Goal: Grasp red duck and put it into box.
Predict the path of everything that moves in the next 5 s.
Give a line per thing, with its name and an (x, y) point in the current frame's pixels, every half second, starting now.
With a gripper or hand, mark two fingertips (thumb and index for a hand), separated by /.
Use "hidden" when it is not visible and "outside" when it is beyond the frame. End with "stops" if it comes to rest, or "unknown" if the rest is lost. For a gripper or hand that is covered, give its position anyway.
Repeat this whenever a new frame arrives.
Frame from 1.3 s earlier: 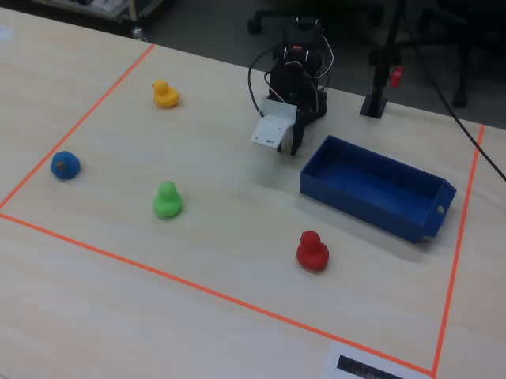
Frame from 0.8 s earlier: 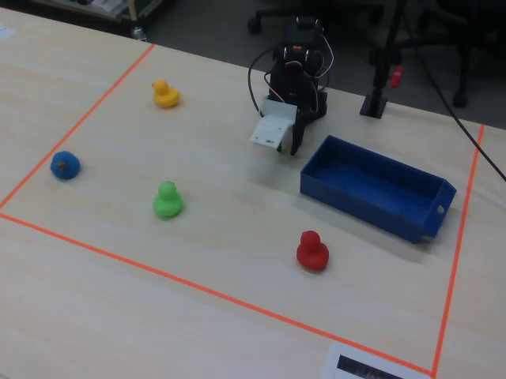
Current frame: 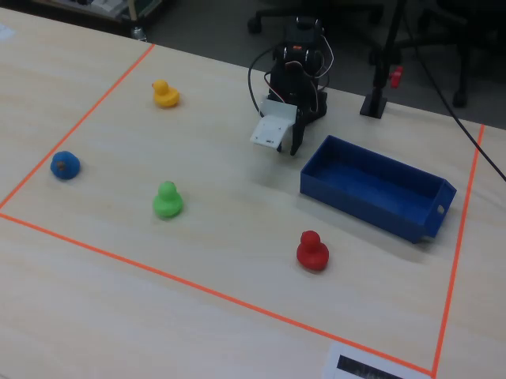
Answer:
human hand: outside outside outside outside outside (19, 13)/(6, 20) (32, 13)/(16, 22) (48, 12)/(29, 25) (43, 13)/(30, 27) (44, 16)/(32, 30) (44, 16)/(32, 31)
gripper: (281, 154)/(288, 156) (281, 154)/(288, 156) (279, 154)/(286, 156) (277, 153)/(283, 155) (278, 152)/(279, 153) (254, 162)/(275, 167) (278, 173)/(301, 175) (294, 219)/(319, 219) (306, 228)/(332, 228) (304, 242)/(330, 242) (303, 250)/(327, 251)

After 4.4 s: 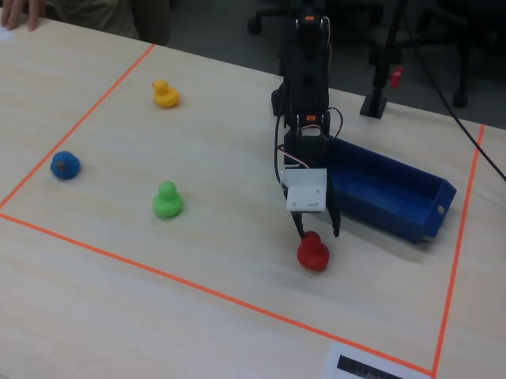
red duck: (313, 252) (312, 248) (310, 245) (346, 205) (386, 173) (396, 173) (394, 181) (391, 189) stops
human hand: (43, 16)/(32, 30) (44, 16)/(32, 31) (44, 16)/(32, 31) (44, 17)/(32, 32) (45, 17)/(32, 32) (47, 17)/(32, 32) (51, 17)/(32, 32) stops
gripper: (305, 241)/(331, 241) (303, 249)/(328, 249) (304, 251)/(310, 252) (336, 195)/(342, 195) (392, 171)/(397, 172) (383, 176)/(402, 177) (314, 169)/(315, 169) (273, 149)/(273, 149) (263, 152)/(263, 152) (275, 153)/(275, 153) (276, 152)/(277, 152)

